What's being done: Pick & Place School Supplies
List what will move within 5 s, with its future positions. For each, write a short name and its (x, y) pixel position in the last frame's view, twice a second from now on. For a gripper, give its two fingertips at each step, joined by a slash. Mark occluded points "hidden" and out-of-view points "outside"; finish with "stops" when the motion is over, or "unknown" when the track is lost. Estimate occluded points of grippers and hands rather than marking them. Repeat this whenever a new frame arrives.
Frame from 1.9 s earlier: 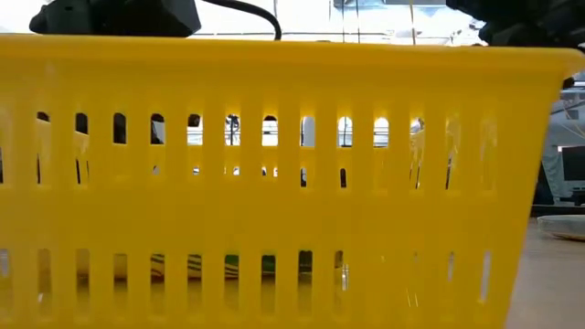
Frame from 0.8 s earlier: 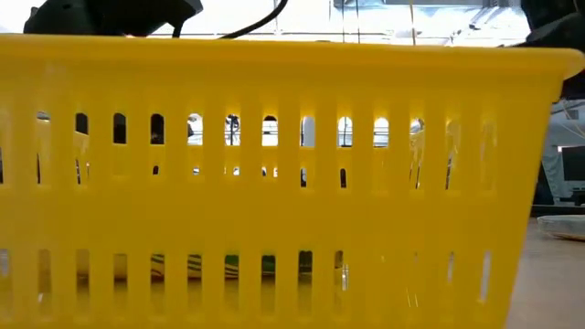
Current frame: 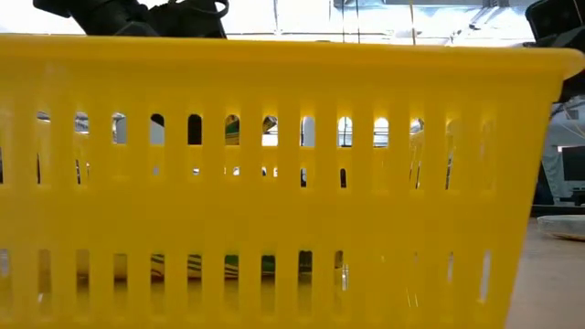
yellow and green Crayola box: (239, 119) (230, 77) (225, 32) (229, 15) (233, 72) (288, 285) stops
left gripper: (210, 142)/(224, 123) (191, 88)/(209, 70) (192, 51)/(210, 33) (198, 38)/(218, 20) (186, 49)/(221, 27) (186, 91)/(270, 70) (154, 91)/(227, 79) (107, 105)/(179, 99) (96, 113)/(169, 111) stops
right gripper: (516, 50)/(548, 78) (516, 53)/(548, 80) (516, 53)/(548, 80) (516, 53)/(548, 80) (516, 53)/(548, 80) (515, 59)/(550, 83) (510, 89)/(555, 99) (473, 101)/(540, 105) (413, 128)/(504, 132) (408, 154)/(505, 161) (462, 192)/(539, 192)

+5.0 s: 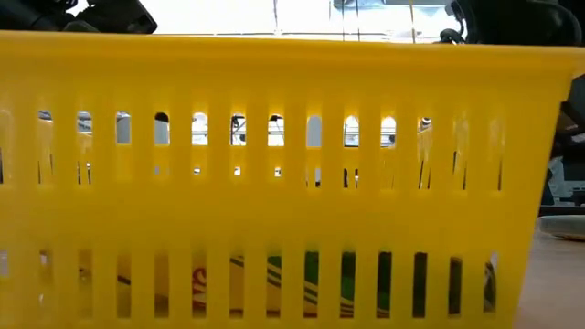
yellow supply pack with barcode: hidden hidden (548, 146) (434, 100) (320, 54) (230, 31) (235, 104) (234, 152) (233, 159) (243, 162) (254, 166)
right gripper: (462, 192)/(539, 192) (507, 206)/(539, 206) (516, 151)/(530, 133) (428, 111)/(444, 93) (340, 71)/(357, 54) (274, 49)/(293, 34) (296, 104)/(318, 90) (304, 110)/(352, 111) (332, 72)/(410, 92) (420, 81)/(485, 94) (508, 90)/(561, 96)

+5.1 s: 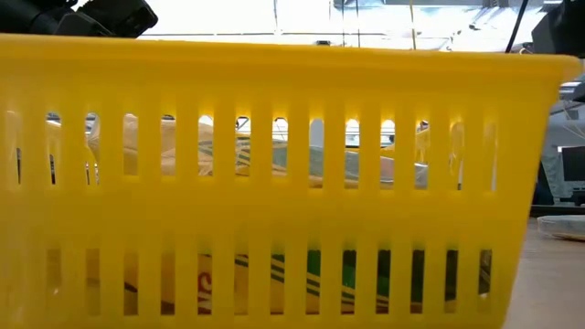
clear plastic supply pack: (567, 227) (567, 227) (567, 227) (563, 228) (561, 228) (566, 228) (564, 228) (558, 228) (539, 199) (430, 106) (321, 39)
right gripper: (526, 91)/(576, 96) (533, 133)/(579, 134) (541, 175)/(582, 172) (539, 201)/(583, 203) (539, 208)/(583, 214) (548, 201)/(583, 201) (562, 201)/(583, 206) (567, 224)/(583, 219) (553, 196)/(579, 215) (429, 95)/(468, 123) (310, 15)/(358, 54)

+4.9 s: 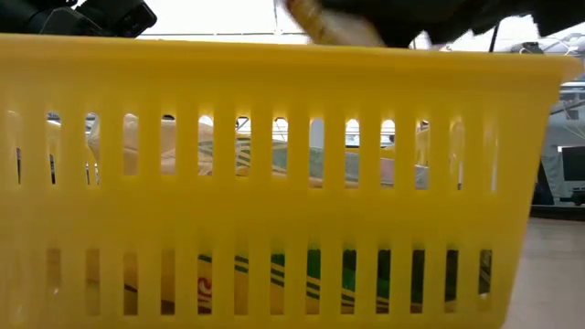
clear plastic supply pack: (343, 32) (254, 77) (247, 147) stops
left gripper: (96, 114)/(169, 114) (96, 114)/(169, 114) (91, 112)/(164, 111) (66, 105)/(139, 101) (53, 105)/(126, 101) (40, 105)/(113, 101) (18, 105)/(91, 101) outside outside outside outside
right gripper: (329, 14)/(379, 50) (253, 26)/(292, 55) (261, 55)/(292, 18) outside outside (503, 91)/(539, 101) stops

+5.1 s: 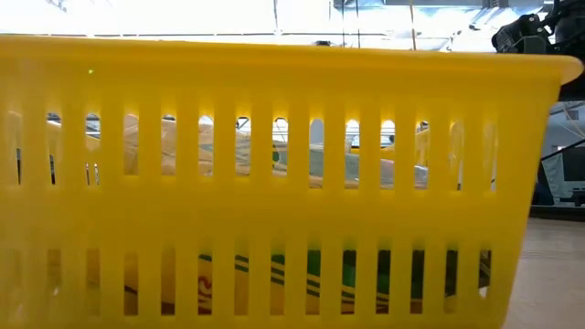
yellow and green Crayola box: (291, 278) (291, 278) (291, 278) (291, 278) (291, 278) (291, 278) (287, 277) (280, 275) stops
yellow and white pack with red logo: hidden hidden hidden hidden (183, 18) (206, 22) (242, 54) (244, 92) (229, 112) (224, 119) (224, 119)
left gripper: outside outside outside outside (165, 9)/(210, 32) (179, 16)/(230, 32) (210, 52)/(239, 53) (202, 88)/(245, 62) (158, 70)/(222, 52) (142, 32)/(192, 41) outside

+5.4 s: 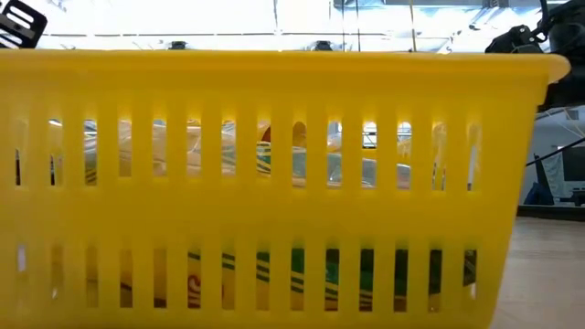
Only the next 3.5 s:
left gripper: outside outside (18, 78)/(78, 64) (26, 100)/(85, 93) (38, 109)/(101, 104) (45, 110)/(109, 105) stops
right gripper: (494, 98)/(530, 107) (495, 95)/(531, 104) (494, 97)/(530, 106) (490, 100)/(526, 109) (489, 86)/(529, 99) (478, 60)/(519, 78) (475, 51)/(516, 69) (475, 50)/(516, 69)

